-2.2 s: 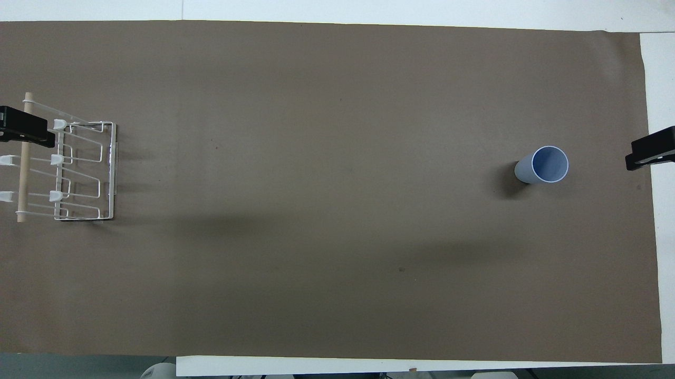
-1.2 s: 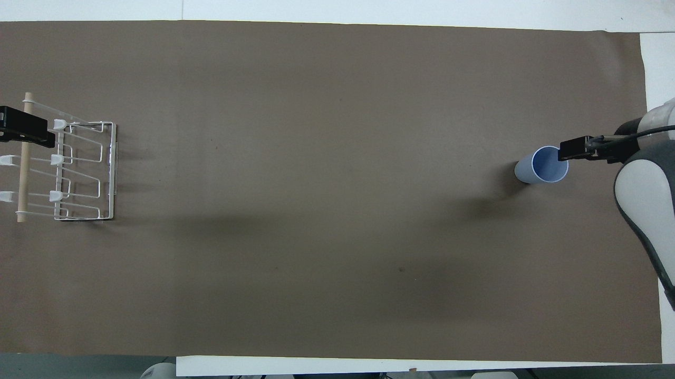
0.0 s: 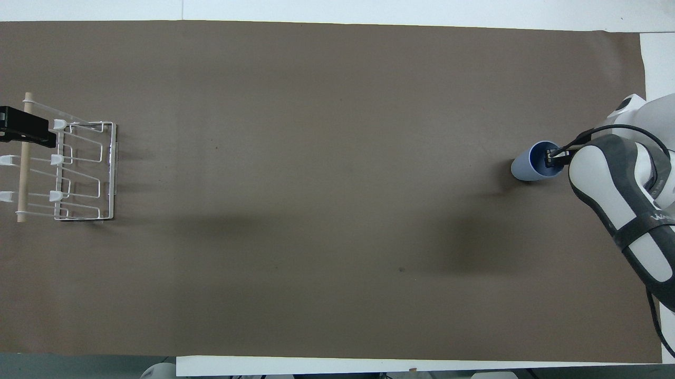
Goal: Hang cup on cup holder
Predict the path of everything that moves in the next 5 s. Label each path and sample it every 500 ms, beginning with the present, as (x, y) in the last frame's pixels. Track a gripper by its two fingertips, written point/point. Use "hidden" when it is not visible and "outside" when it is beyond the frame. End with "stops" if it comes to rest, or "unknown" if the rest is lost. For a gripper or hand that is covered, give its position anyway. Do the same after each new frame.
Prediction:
blue plastic cup: (537, 162) (527, 147) (452, 146) (358, 153) (338, 141) (330, 147) (329, 149) (329, 149) (332, 149) (325, 156) (207, 156)
robot's left gripper: (47, 140)/outside (47, 141)/outside (57, 151)/outside (157, 154)/(116, 191) (231, 136)/(218, 193) (276, 116)/(285, 172) (309, 127)/(318, 178) (320, 130)/(328, 174) (323, 131)/(331, 173) (310, 140)/(316, 180) (201, 139)/(202, 177)
robot's right gripper: (549, 162)/(547, 162) (535, 148)/(534, 148) (462, 156)/(460, 155) (370, 168)/(369, 167) (351, 159)/(350, 158) (343, 165)/(342, 164) (339, 168)/(338, 166) (340, 167)/(339, 166) (343, 169)/(337, 159) (409, 158)/(387, 124) (524, 145)/(487, 124)

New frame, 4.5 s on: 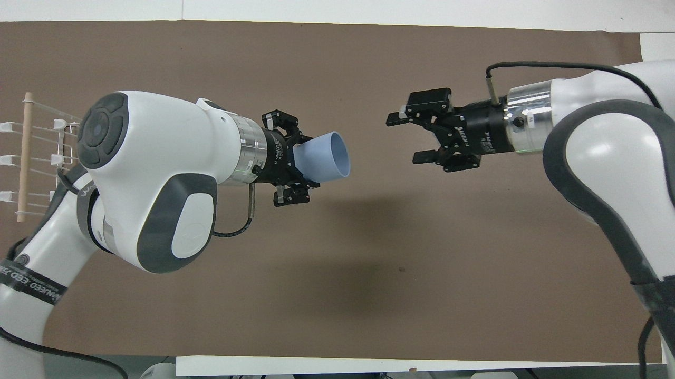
blue plastic cup: (320, 158) (201, 156) hidden hidden hidden hidden hidden (77, 131) stops
robot's left gripper: (306, 141)/(312, 181) (193, 137)/(194, 175) (58, 92)/(58, 134) (25, 71)/(14, 111) (21, 82)/(8, 119) (26, 85)/(12, 121) (46, 100)/(29, 133) (40, 94)/(12, 133) (34, 85)/outside (62, 120)/(8, 145) (52, 139)/outside
robot's right gripper: (416, 156)/(393, 123) (532, 145)/(494, 124) outside/(624, 146) outside/(641, 161) outside/(637, 165) outside/(635, 166) outside/(632, 169) stops

